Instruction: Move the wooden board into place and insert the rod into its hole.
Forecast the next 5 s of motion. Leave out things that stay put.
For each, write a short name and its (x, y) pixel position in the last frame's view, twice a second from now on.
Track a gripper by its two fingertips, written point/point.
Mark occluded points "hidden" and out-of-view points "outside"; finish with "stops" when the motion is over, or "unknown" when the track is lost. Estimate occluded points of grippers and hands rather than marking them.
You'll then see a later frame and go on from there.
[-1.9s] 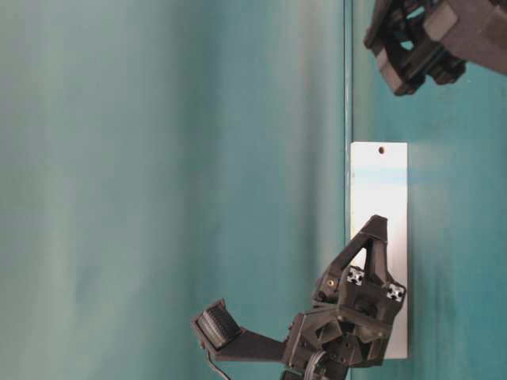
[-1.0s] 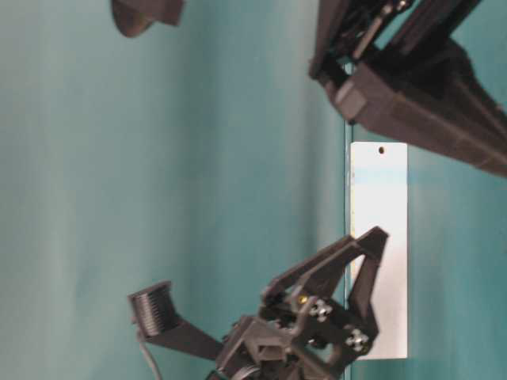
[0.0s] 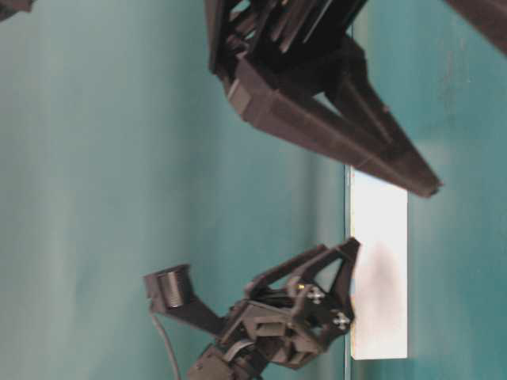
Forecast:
white wooden board: (379, 250) (379, 250) (379, 250) (378, 251) (376, 250) (349, 209) (375, 148) (415, 88) (443, 52) (459, 50) (475, 48)
left gripper: (356, 241)/(325, 246) (373, 254)/(341, 260) (406, 265)/(353, 277) (403, 265)/(355, 279) (401, 264)/(354, 278) (376, 227)/(335, 239) (407, 160)/(366, 177) (450, 82)/(407, 105) (477, 25)/(436, 47) (491, 14)/(459, 26) (505, 2)/(481, 4)
right gripper: (435, 191)/(505, 71) (417, 198)/(505, 97) (412, 198)/(505, 100) (389, 201)/(503, 115) (333, 192)/(436, 103) (245, 191)/(315, 114) (216, 190)/(273, 117) (202, 188)/(257, 116) (195, 186)/(252, 113) (202, 182)/(259, 108) (208, 179)/(265, 104)

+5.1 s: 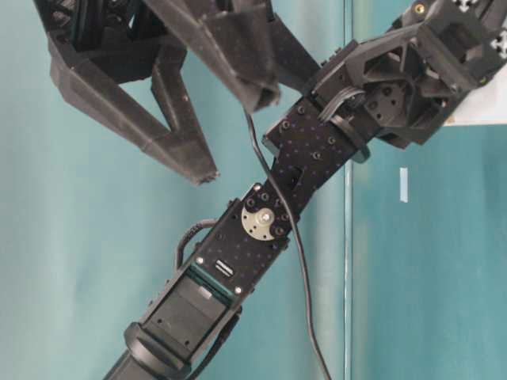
left gripper: (505, 0)/(485, 0) (505, 5)/(470, 18) (505, 37)/(473, 64) (505, 81)/(495, 97) (505, 95)/(500, 103) (505, 109)/(505, 109) (505, 108)/(505, 111) (505, 101)/(501, 111) (505, 99)/(499, 111) stops
right gripper: (209, 178)/(266, 103) (212, 171)/(270, 94) (214, 164)/(271, 84) (222, 161)/(279, 80) outside outside outside outside outside outside outside

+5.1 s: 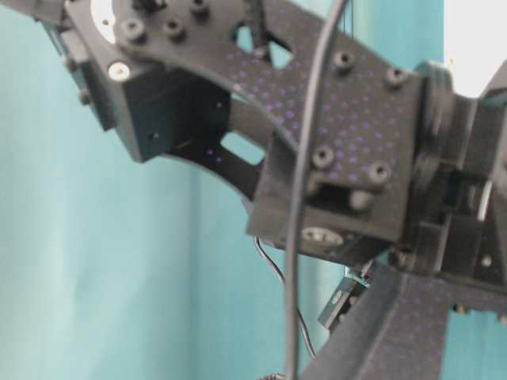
short wooden rod: hidden hidden hidden hidden hidden hidden (325, 111) (342, 99) (359, 86) (387, 74) (422, 66)
right gripper: outside outside outside outside outside outside (304, 148)/(319, 130) (321, 129)/(335, 114) (338, 110)/(351, 97) (366, 94)/(379, 83) (399, 88)/(416, 77)

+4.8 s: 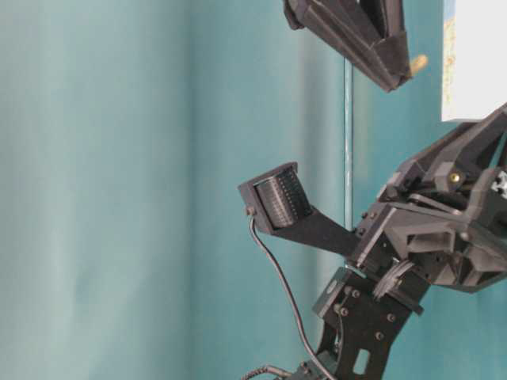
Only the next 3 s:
white wooden board: (476, 49) (476, 49) (476, 49) (476, 49) (475, 39) stops
short wooden rod: (414, 67) (435, 64) (443, 70) (440, 67) (447, 51) stops
right gripper: (391, 89)/(407, 78) (411, 88)/(428, 76) (421, 96)/(437, 85) (420, 80)/(435, 69) (431, 60)/(447, 48) stops

